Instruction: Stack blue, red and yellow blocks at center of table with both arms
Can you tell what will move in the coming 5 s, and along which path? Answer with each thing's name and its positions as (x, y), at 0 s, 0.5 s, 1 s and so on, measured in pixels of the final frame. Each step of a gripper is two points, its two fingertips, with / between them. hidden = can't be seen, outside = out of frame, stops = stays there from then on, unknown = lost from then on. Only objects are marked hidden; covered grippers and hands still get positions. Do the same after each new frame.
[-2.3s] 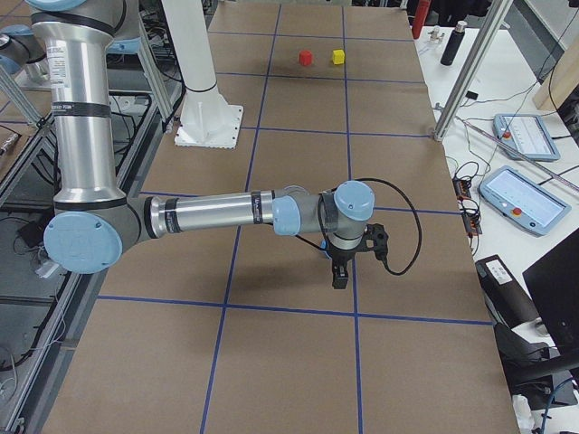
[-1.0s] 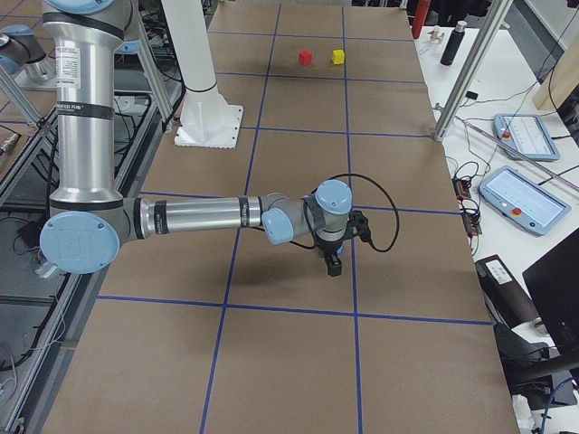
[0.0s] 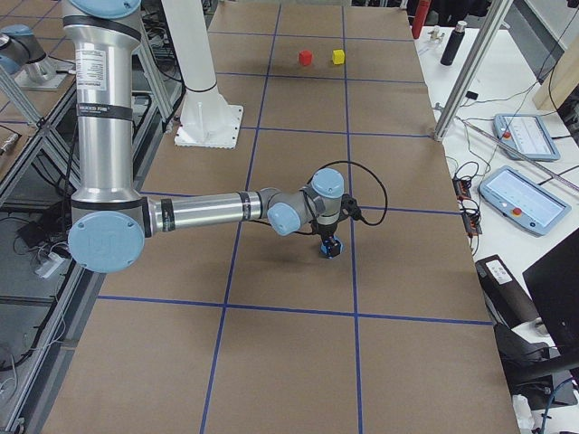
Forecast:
blue block: (330, 248) (330, 248) (332, 244) (334, 240) (336, 229) (336, 185) (337, 142) (333, 137) (329, 133) (327, 129) (327, 128)
robot's right gripper: (316, 236)/(329, 256) (317, 233)/(330, 252) (322, 237)/(334, 255) (324, 239)/(336, 256) (330, 233)/(337, 245) (341, 184)/(344, 195) (336, 141)/(335, 151) (332, 127)/(331, 136) (327, 124)/(326, 132) stops

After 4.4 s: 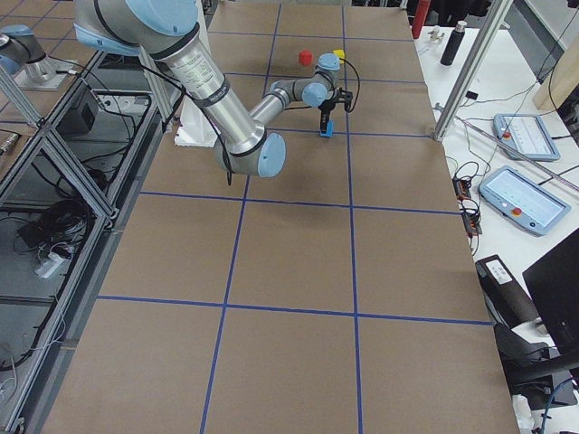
red block: (305, 58) (305, 58) (305, 58) (305, 58) (305, 58) (305, 58) (305, 58) (305, 58) (306, 58) (314, 61) (322, 64)
robot's left gripper: outside outside outside/(324, 0) (326, 6)/(326, 14) (322, 21)/(325, 29) (309, 44)/(316, 52) (302, 47)/(310, 56) (300, 48)/(308, 58) (299, 51)/(306, 60) (301, 53)/(305, 59) (309, 55)/(312, 60)
robot's right gripper: (326, 124)/(324, 132) (325, 123)/(324, 131) (326, 122)/(324, 130) (329, 110)/(326, 126) (332, 129)/(329, 146) (332, 159)/(333, 178) (332, 170)/(333, 189) (332, 173)/(334, 192) stops

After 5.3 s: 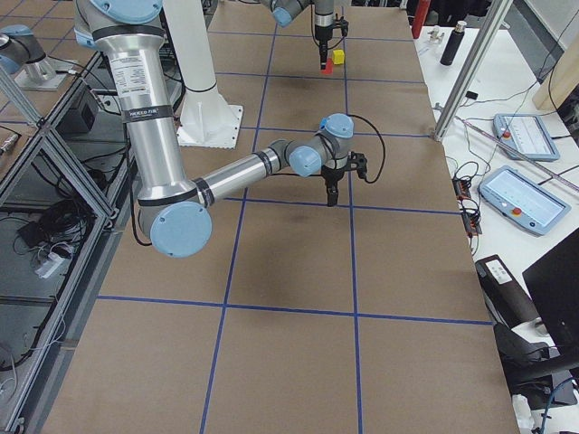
red block: (327, 66) (332, 79) (335, 96) (336, 109) (330, 113) stops
robot's left gripper: (319, 60)/(321, 66) (330, 78)/(328, 84) (338, 98)/(335, 105) (335, 104)/(332, 111) (326, 110)/(322, 117) stops

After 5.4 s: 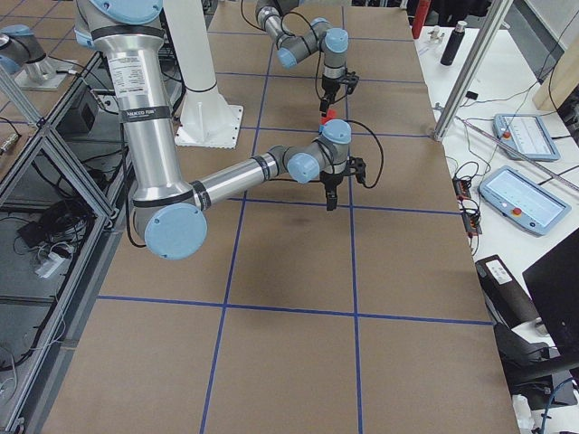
yellow block: hidden hidden (338, 57) (338, 57) (338, 57) (338, 57) (338, 58) (340, 60) (343, 66) (343, 74) (337, 90)
robot's left gripper: (332, 101)/(325, 114) (340, 69)/(336, 81) (340, 45)/(338, 56) (339, 39)/(339, 50) (338, 44)/(339, 54) (338, 46)/(340, 56) (338, 49)/(340, 58) (340, 54)/(341, 59) (347, 54)/(349, 58) (344, 72)/(345, 77) (338, 89)/(338, 95)
robot's right gripper: (327, 189)/(330, 209) (328, 190)/(330, 210) (328, 191)/(330, 211) (328, 190)/(330, 210) (329, 188)/(331, 207) (330, 188)/(332, 207) (330, 188)/(332, 207) (330, 188)/(333, 208) (337, 193)/(339, 213) (340, 212)/(343, 234) (335, 232)/(340, 257)

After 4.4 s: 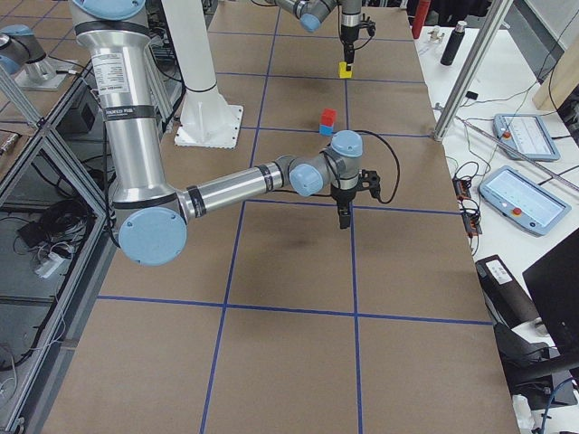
yellow block: (345, 70) (339, 85) (335, 97) (333, 101) (330, 105) stops
robot's left gripper: (347, 65)/(348, 70) (339, 84)/(339, 90) (337, 98)/(337, 105) (336, 98)/(335, 105) (334, 101)/(332, 108) stops
robot's right gripper: (340, 205)/(343, 227) (337, 226)/(342, 250) (332, 238)/(337, 264) stops

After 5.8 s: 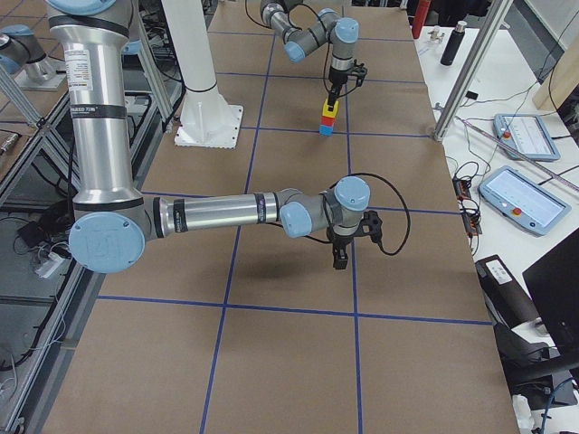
robot's left gripper: (337, 96)/(331, 108) (338, 64)/(333, 76) (342, 21)/(338, 33) outside/(338, 6) outside/(336, 5) (335, 0)/(333, 7) stops
robot's right gripper: (333, 238)/(337, 264) (334, 237)/(339, 263) (337, 238)/(341, 265) (343, 237)/(347, 264) (344, 240)/(348, 267) (349, 240)/(353, 268) stops

